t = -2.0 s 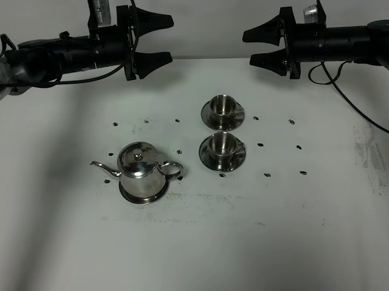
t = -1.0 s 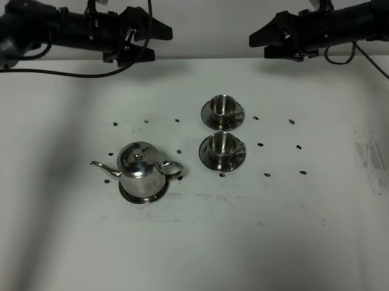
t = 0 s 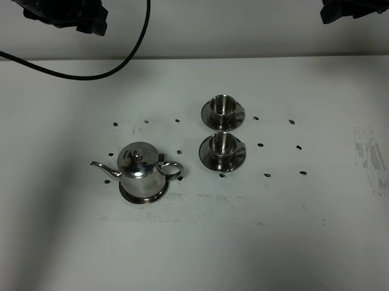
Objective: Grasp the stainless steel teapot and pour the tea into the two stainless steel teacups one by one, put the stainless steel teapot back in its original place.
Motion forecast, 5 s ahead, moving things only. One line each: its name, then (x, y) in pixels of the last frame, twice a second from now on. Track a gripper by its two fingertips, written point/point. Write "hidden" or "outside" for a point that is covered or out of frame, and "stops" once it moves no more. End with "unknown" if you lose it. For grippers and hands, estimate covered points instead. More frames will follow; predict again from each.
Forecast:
left gripper: (106, 27)/(103, 35) (126, 40)/(122, 46) (163, 67)/(160, 74) (170, 82)/(167, 89) (178, 92)/(175, 98) (181, 98)/(178, 104) (181, 106)/(179, 112) (185, 128)/(183, 133) (184, 158)/(182, 164) (179, 170)/(179, 175) (178, 171)/(179, 176)

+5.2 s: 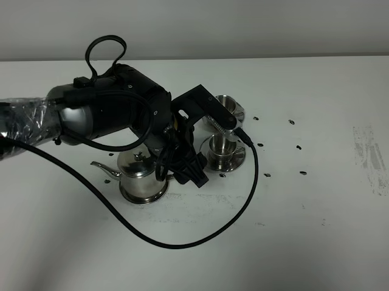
stainless steel teapot: (141, 172) (137, 175) (131, 179) (131, 180) (131, 180) hidden (131, 180) stops
round steel teapot saucer: (143, 183) (141, 186) (135, 190) (135, 191) (135, 191) hidden hidden hidden (135, 191) stops
left gripper: (178, 170)/(179, 174) (172, 187)/(174, 192) (150, 204)/(153, 207) (139, 209)/(142, 211) (141, 214)/(144, 217) (147, 225)/(150, 229) (155, 219)/(158, 224) (149, 218)/(152, 222) (133, 217)/(137, 221) (123, 215)/(126, 218) (113, 204)/(117, 208)

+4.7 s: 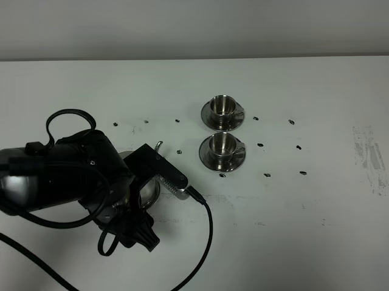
stainless steel teapot: (132, 179) (132, 179) (132, 179) (132, 179) (132, 179) (132, 179) (132, 179) (132, 179) (132, 179) (134, 176) (134, 171)
left gripper: (120, 213)/(124, 217) (108, 199)/(113, 203) (97, 188)/(108, 195) (93, 187)/(119, 202) (94, 187)/(124, 205) (95, 188)/(125, 207) (93, 188)/(124, 210) (96, 191)/(126, 212) (99, 193)/(127, 214) (106, 197)/(123, 210) (110, 197)/(117, 202)

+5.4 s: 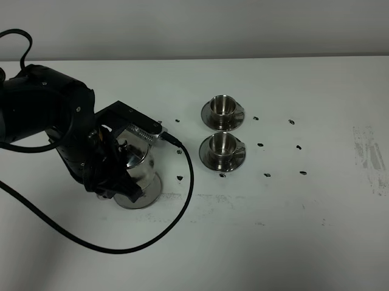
stainless steel teapot: (130, 162) (156, 110) (170, 86) (164, 80) (161, 78) (163, 79) (166, 80) (169, 81) stops
left gripper: (104, 189)/(110, 194) (130, 129)/(135, 134) (143, 101)/(148, 106) (135, 89)/(138, 94) (130, 83)/(132, 88) (131, 80)/(133, 85) (135, 75)/(136, 81) (139, 72)/(140, 77) (142, 69)/(142, 74) (142, 66)/(142, 71) (142, 64)/(143, 69)

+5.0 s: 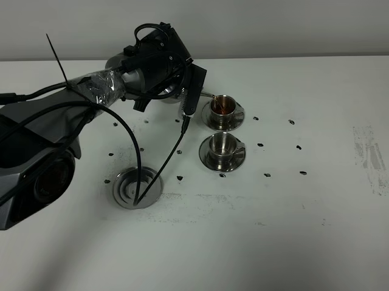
stainless steel teapot: (170, 78) (170, 76) (170, 76) (170, 75) (170, 75) (171, 76) (174, 79) (177, 80) (174, 87) (169, 100) (166, 108)
left gripper: (142, 64)/(143, 69) (142, 61)/(143, 67) (143, 60)/(143, 66) (143, 59)/(144, 64) (143, 58)/(144, 63) (144, 61)/(144, 67) (144, 70)/(145, 75) (145, 79)/(147, 84) (142, 95)/(145, 100) (140, 113)/(144, 118) (143, 127)/(148, 132)

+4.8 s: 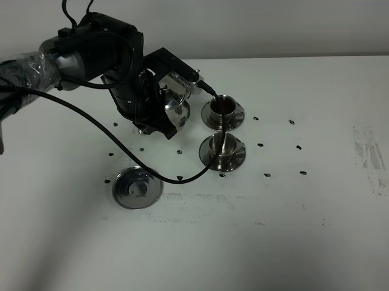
stainless steel teapot: (167, 106) (164, 113) (162, 104) (164, 107) (169, 120) (173, 124) (168, 120) (168, 119) (168, 116) (168, 112) (168, 110)
left gripper: (143, 124)/(148, 129) (144, 135)/(149, 140) (141, 126)/(146, 130) (136, 122)/(140, 127) (135, 127)/(137, 132) (137, 123)/(139, 129) (134, 113)/(135, 119) (136, 107)/(136, 113) (137, 101)/(137, 106) (140, 94)/(139, 100) (140, 92)/(140, 97)

